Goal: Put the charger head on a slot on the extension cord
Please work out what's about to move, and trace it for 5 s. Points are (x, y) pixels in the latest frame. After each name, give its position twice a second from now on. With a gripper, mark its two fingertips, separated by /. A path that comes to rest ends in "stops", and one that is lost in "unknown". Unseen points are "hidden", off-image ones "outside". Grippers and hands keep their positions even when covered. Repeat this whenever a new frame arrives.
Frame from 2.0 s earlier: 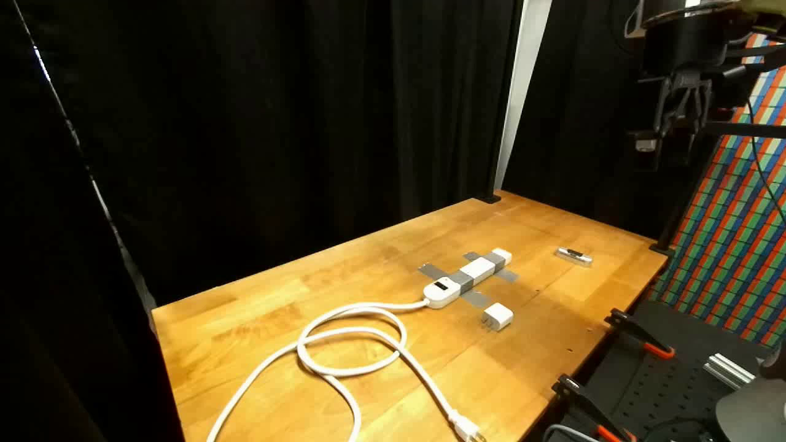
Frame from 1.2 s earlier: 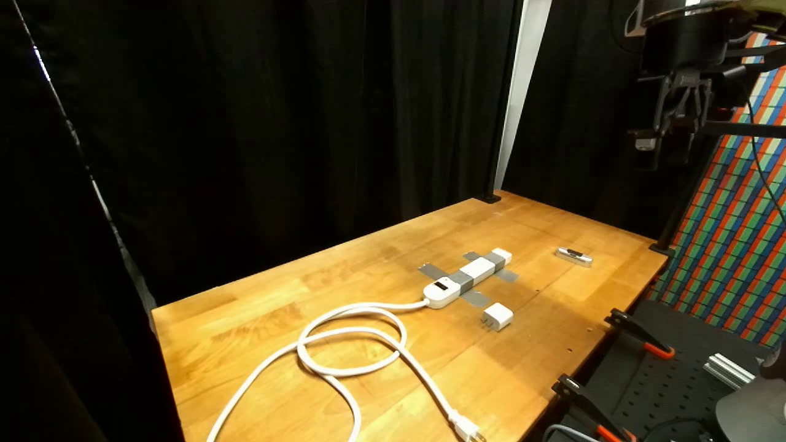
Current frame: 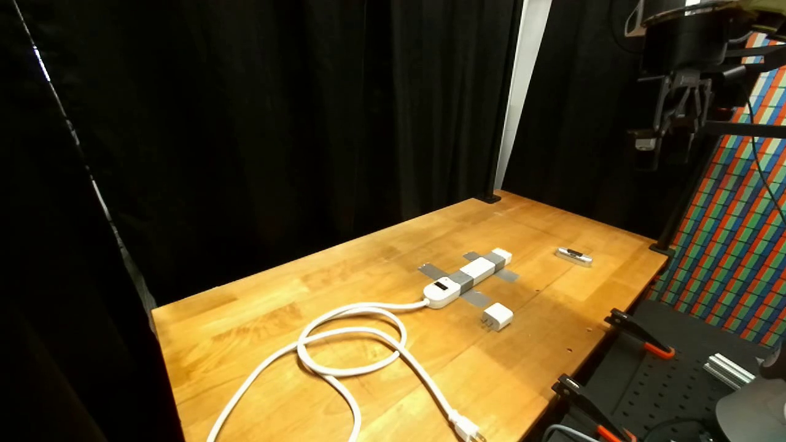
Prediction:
gripper: (675, 161)/(646, 169) (675, 161)/(646, 169) (675, 162)/(646, 169) (654, 196)/(648, 210) (603, 248)/(621, 269) (549, 283)/(581, 301) (512, 298)/(554, 307) (510, 300)/(554, 307) (477, 280)/(518, 290) (473, 275)/(509, 293) (473, 280)/(507, 301)

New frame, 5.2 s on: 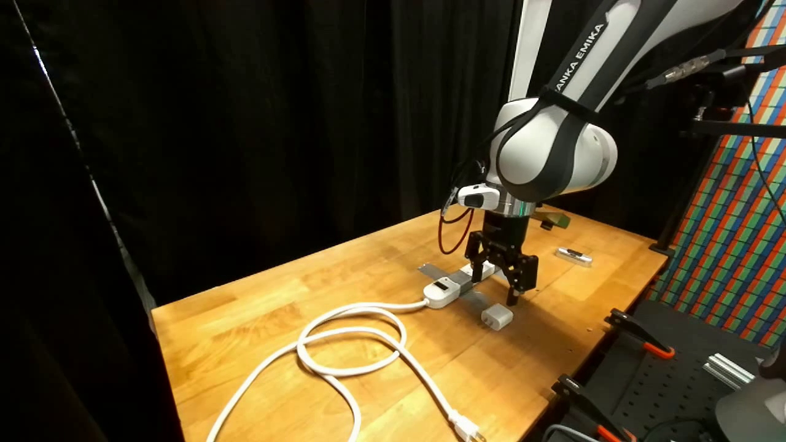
white charger head: (497, 317) (497, 317) (497, 317) (497, 318) (497, 319) (489, 283) (475, 232) (483, 204) (488, 201) stops
gripper: (476, 283)/(509, 304) (489, 292)/(524, 311) (494, 308)/(531, 327) (490, 316)/(518, 331) (490, 317)/(509, 328) (483, 291)/(500, 302) (470, 228)/(482, 240) (486, 193)/(495, 206) (490, 194)/(498, 207) (484, 184)/(490, 199) (493, 175)/(500, 190)

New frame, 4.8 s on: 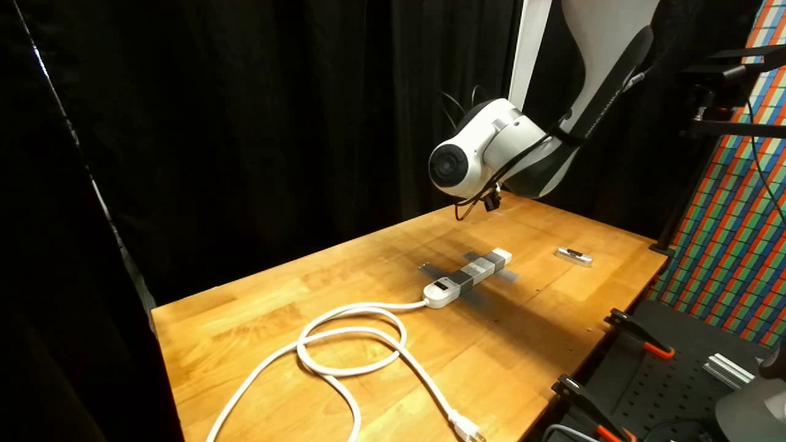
gripper: (486, 178)/(492, 194) (500, 163)/(508, 178) (506, 153)/(514, 168) (506, 162)/(514, 176) (542, 179)/(553, 193) (529, 202)/(544, 212) (512, 221)/(529, 225) (508, 227)/(524, 230) (501, 233)/(517, 238) (500, 236)/(515, 242) (500, 238)/(516, 244)

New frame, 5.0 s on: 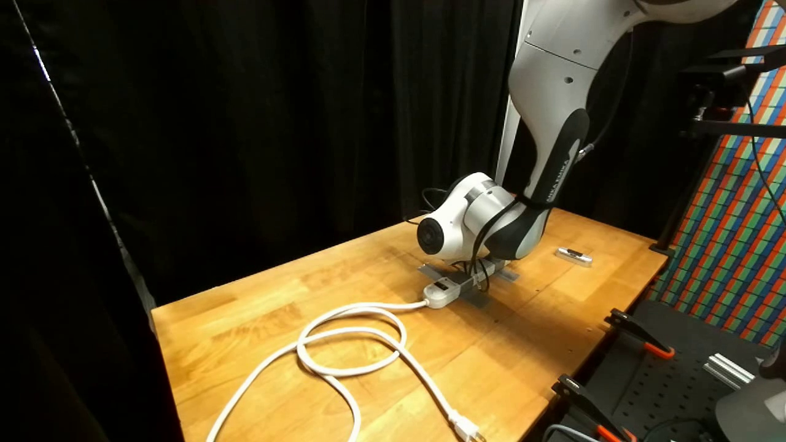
gripper: (500, 238)/(516, 244) (503, 240)/(519, 246) (505, 241)/(521, 247) (501, 242)/(517, 250) (486, 248)/(503, 256) (475, 236)/(490, 245) (487, 232)/(503, 238) (484, 228)/(501, 233) (475, 238)/(493, 244) stops

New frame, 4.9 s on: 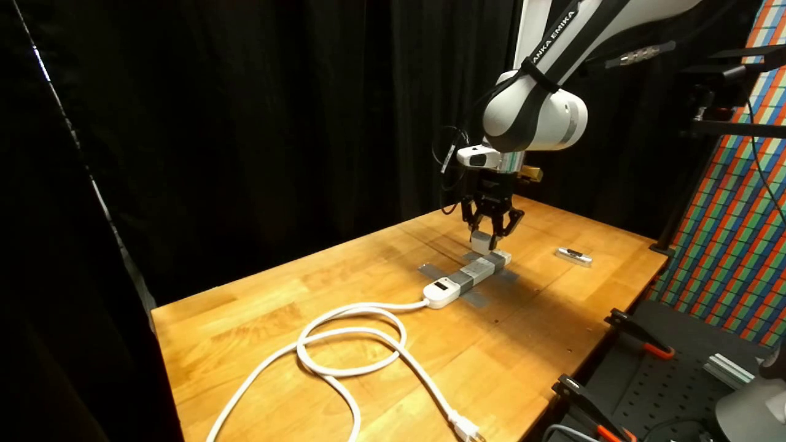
white charger head: (483, 243) (487, 251) (472, 241) (468, 242) (474, 250) (474, 253) (474, 255) stops
gripper: (474, 242)/(491, 249) (479, 252)/(499, 257) (465, 242)/(483, 246) (461, 245)/(478, 249) (468, 252)/(486, 257) (467, 255)/(484, 260) (467, 258)/(485, 263) (467, 259)/(484, 264) (467, 264)/(491, 271) (464, 265)/(500, 276) (451, 239)/(487, 252)

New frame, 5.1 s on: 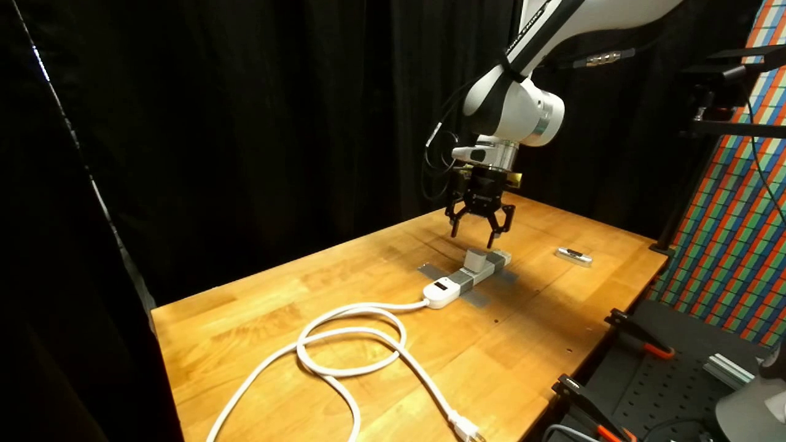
gripper: (455, 238)/(489, 248) (477, 239)/(490, 241) (478, 241)/(480, 241) (477, 245)/(479, 246) (477, 252)/(480, 252) (476, 253)/(479, 254) (478, 254)/(480, 254) (478, 254)/(480, 255) (477, 255)/(480, 256) (477, 256)/(481, 257) (472, 276)/(500, 281)

